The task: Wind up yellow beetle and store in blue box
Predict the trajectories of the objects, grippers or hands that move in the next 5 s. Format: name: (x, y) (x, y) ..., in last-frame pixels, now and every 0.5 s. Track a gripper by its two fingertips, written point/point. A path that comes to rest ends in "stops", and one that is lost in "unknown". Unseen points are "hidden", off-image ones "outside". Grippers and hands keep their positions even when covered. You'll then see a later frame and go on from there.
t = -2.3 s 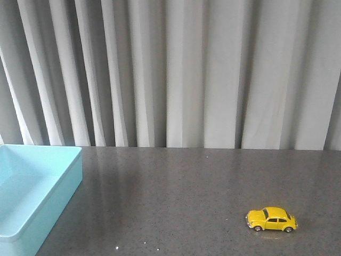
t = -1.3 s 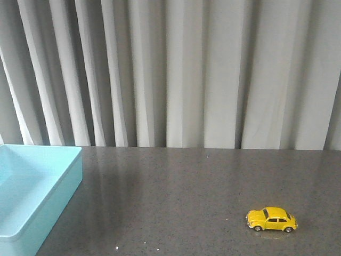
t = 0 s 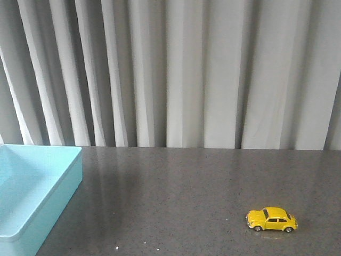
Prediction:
yellow toy beetle car: (272, 219) (272, 219) (272, 219) (272, 219) (272, 219) (272, 219) (270, 219) (265, 219) (297, 218) (324, 219) (302, 218)
robot's right gripper: outside outside outside outside (286, 211)/(319, 210) (274, 200)/(302, 203) (263, 214)/(288, 216) (259, 214)/(283, 217) (292, 215)/(317, 218) (331, 216)/outside (331, 190)/outside

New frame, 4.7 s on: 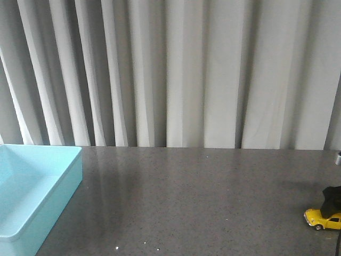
yellow toy beetle car: (330, 219) (285, 218) (181, 216) (99, 215) (99, 215) (99, 215) (99, 215) (99, 215) (99, 213) (95, 194) (58, 163)
robot's left gripper: outside outside outside outside outside/(19, 233) (65, 184)/(71, 206) (92, 192)/(94, 212) (101, 204)/(101, 224) (102, 208)/(102, 224) (98, 193)/(100, 208) (53, 150)/(66, 160)
robot's right gripper: (331, 216)/outside (330, 160)/outside (279, 146)/(309, 141) (298, 218)/(334, 213) outside stops

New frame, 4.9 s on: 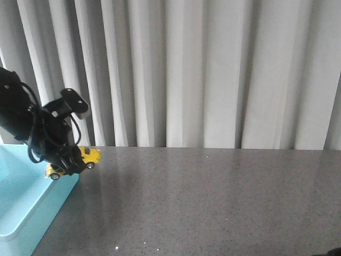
yellow toy beetle car: (73, 162) (1, 166) (6, 187) (10, 201) (13, 206) stops
robot's left gripper: (71, 155)/(81, 168) outside/(6, 168) outside/(14, 192) (1, 200)/(19, 201) outside/(22, 198) outside/(8, 179) outside outside outside outside outside

